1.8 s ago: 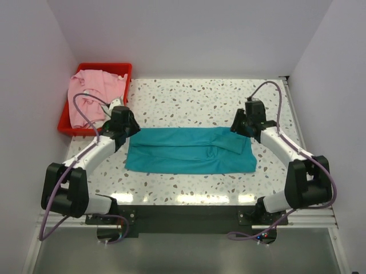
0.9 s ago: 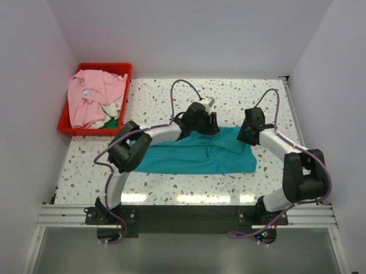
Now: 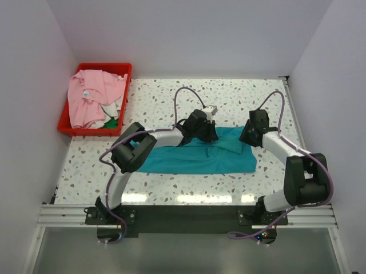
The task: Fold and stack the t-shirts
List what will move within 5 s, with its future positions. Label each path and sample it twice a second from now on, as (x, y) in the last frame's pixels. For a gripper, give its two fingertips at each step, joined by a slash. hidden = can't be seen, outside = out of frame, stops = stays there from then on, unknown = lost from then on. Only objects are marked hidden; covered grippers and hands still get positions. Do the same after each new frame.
robot's left gripper: (217, 138)/(218, 138) (215, 143)/(215, 143) (216, 143)/(216, 143) (213, 147)/(213, 147) (211, 150)/(211, 150) stops
robot's right gripper: (242, 139)/(247, 142) (242, 139)/(247, 142) (242, 139)/(247, 141) (242, 139)/(247, 141) (239, 139)/(244, 142) (232, 142)/(236, 143) (232, 144)/(233, 145) (232, 137)/(238, 139) (228, 141)/(234, 142) (233, 140)/(233, 140) (236, 149)/(236, 149)

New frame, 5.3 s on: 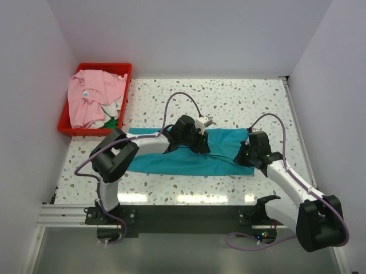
teal t-shirt: (190, 152) (190, 152) (190, 152) (192, 145) (194, 143) (192, 143) (197, 137) (201, 135) stops
robot's left gripper: (207, 149)/(210, 151) (199, 138)/(200, 139) (170, 152)/(171, 152) (180, 155)/(181, 156) (187, 141)/(194, 142) (163, 154)/(164, 154) (170, 163)/(170, 163) (186, 166)/(193, 168) (173, 161)/(181, 162) (165, 177)/(175, 179) (168, 179)/(177, 180)
robot's right gripper: (235, 160)/(235, 160) (233, 158)/(239, 160) (235, 153)/(241, 156) (226, 115)/(232, 117) (216, 96)/(229, 98) (226, 124)/(228, 125) (220, 111)/(223, 111) (211, 93)/(224, 94) (213, 135)/(227, 138) (218, 173)/(229, 177) (220, 182)/(229, 188)

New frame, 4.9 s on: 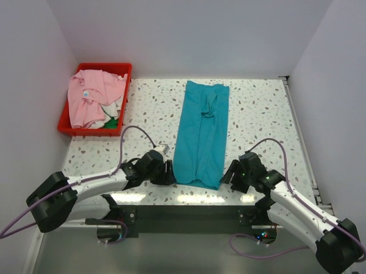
teal t-shirt: (202, 135) (202, 135) (202, 138) (201, 141) (200, 134) (201, 127) (202, 122) (203, 118) (203, 116) stops
robot's left gripper: (166, 180)/(176, 181) (172, 178)/(178, 178) (177, 183)/(177, 183) (174, 195)/(175, 195) (181, 163)/(181, 163) (186, 143)/(187, 143) (186, 128)/(186, 128) (186, 121)/(186, 121) (179, 116)/(188, 114) (188, 121)/(189, 121) (194, 126)/(195, 126)
robot's right gripper: (220, 181)/(230, 187) (211, 182)/(220, 187) (214, 186)/(215, 187) (221, 195)/(221, 195) (218, 172)/(218, 172) (220, 142)/(220, 142) (217, 125)/(217, 125) (219, 122)/(219, 122) (216, 111)/(225, 116) (216, 118)/(221, 120) (206, 120)/(209, 121)

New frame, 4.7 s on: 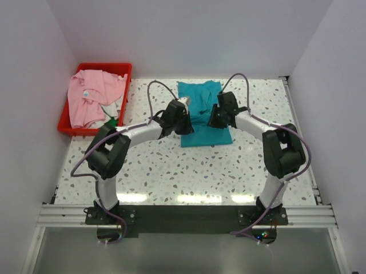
teal t-shirt: (204, 115) (204, 114) (201, 119) (195, 134) (189, 149) (189, 151) (190, 151) (190, 151) (190, 151) (190, 151) (191, 154)
robot's left gripper: (193, 131)/(193, 131) (190, 119)/(191, 119) (185, 116)/(186, 116) (173, 134)/(173, 134) (158, 149)/(158, 149) (157, 151)/(157, 151) (156, 152)/(162, 151) (155, 179)/(164, 177) (158, 187)/(166, 186) (164, 189)/(169, 187) (166, 190)/(166, 190)
robot's right gripper: (209, 125)/(212, 125) (210, 115)/(213, 115) (215, 115)/(216, 117) (207, 132)/(208, 134) (198, 152)/(200, 153) (211, 149)/(214, 152) (218, 153)/(224, 155) (218, 181)/(226, 184) (214, 184)/(221, 187) (215, 184)/(217, 185) (216, 189)/(216, 189)

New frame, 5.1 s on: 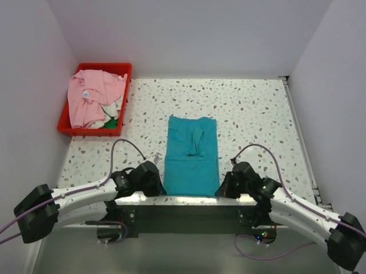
teal t-shirt: (192, 158) (193, 159) (194, 156) (194, 149) (194, 141) (194, 131) stops
robot's left gripper: (165, 193)/(165, 193) (168, 189)/(168, 189) (168, 172)/(168, 172) (171, 155)/(171, 155) (174, 118)/(174, 118) (161, 105)/(166, 102) (172, 111)/(177, 110) (169, 115)/(175, 114) (173, 115)/(175, 115) (174, 113)/(174, 113) (164, 119)/(164, 119)
robot's right gripper: (216, 195)/(216, 195) (221, 192)/(221, 192) (223, 181)/(223, 181) (220, 161)/(220, 161) (210, 113)/(212, 114) (208, 102)/(219, 106) (204, 118)/(212, 120) (206, 119)/(213, 121) (207, 122)/(212, 124) (209, 125)/(213, 127) (210, 125)/(214, 127)

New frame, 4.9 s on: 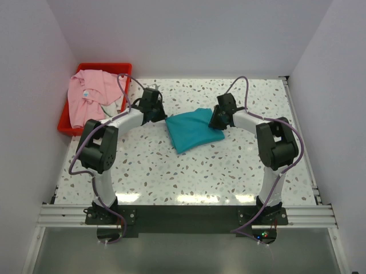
teal t-shirt: (194, 130) (193, 131) (193, 131) (193, 132) (196, 132) (198, 133) (198, 133) (201, 132) (221, 135) (264, 150) (284, 167)
robot's left gripper: (166, 117)/(166, 117) (160, 120)/(166, 118) (188, 113)/(188, 113) (199, 145)/(199, 145) (198, 146)/(198, 146) (195, 145)/(196, 145) (193, 133)/(194, 133) (186, 132)/(188, 132) (185, 133)/(186, 133) (186, 136)/(188, 136) (187, 137)/(188, 138)
robot's right gripper: (210, 125)/(214, 127) (207, 119)/(214, 121) (194, 111)/(199, 112) (193, 117)/(197, 119) (199, 117)/(203, 120) (212, 111)/(222, 116) (215, 132)/(227, 137) (218, 135)/(218, 135) (241, 136)/(241, 136) (281, 168)/(281, 168) (295, 187)/(295, 187)

